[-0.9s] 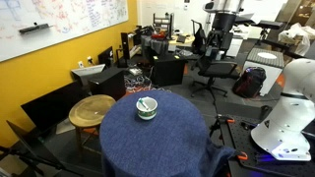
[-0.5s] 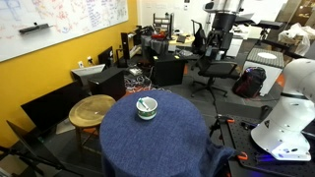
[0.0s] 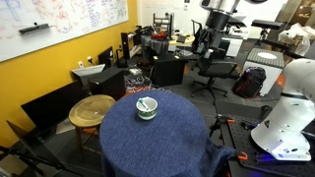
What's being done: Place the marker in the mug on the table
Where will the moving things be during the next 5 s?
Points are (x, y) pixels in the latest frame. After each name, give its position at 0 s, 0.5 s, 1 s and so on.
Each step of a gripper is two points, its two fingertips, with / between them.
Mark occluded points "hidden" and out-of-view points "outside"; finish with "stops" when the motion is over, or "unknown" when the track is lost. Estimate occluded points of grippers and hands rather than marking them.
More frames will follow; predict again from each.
gripper: (198, 52)/(205, 58) (182, 53)/(184, 60) (173, 60)/(172, 66) (166, 67)/(164, 74) (161, 74)/(159, 82) (161, 74)/(159, 82) (159, 82)/(156, 90) (154, 88)/(150, 96) (150, 93)/(147, 100) (148, 95)/(144, 102) (146, 98)/(143, 104)

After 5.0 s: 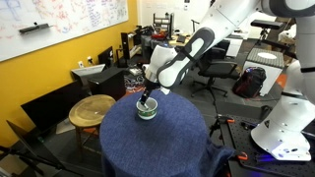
green and white marker: (145, 105) (145, 105) (145, 105) (145, 105) (144, 104) (145, 100) (146, 94) (143, 93) (140, 101) (142, 110) (146, 118)
gripper: (146, 98)/(143, 104) (144, 99)/(141, 104) (143, 100)/(140, 103) (141, 101)/(140, 103) (140, 99)/(139, 101) (140, 94)/(139, 96) (141, 86)/(140, 88) (136, 86)/(136, 88) (133, 93)/(132, 96) (134, 104)/(134, 107) (138, 114)/(138, 118)

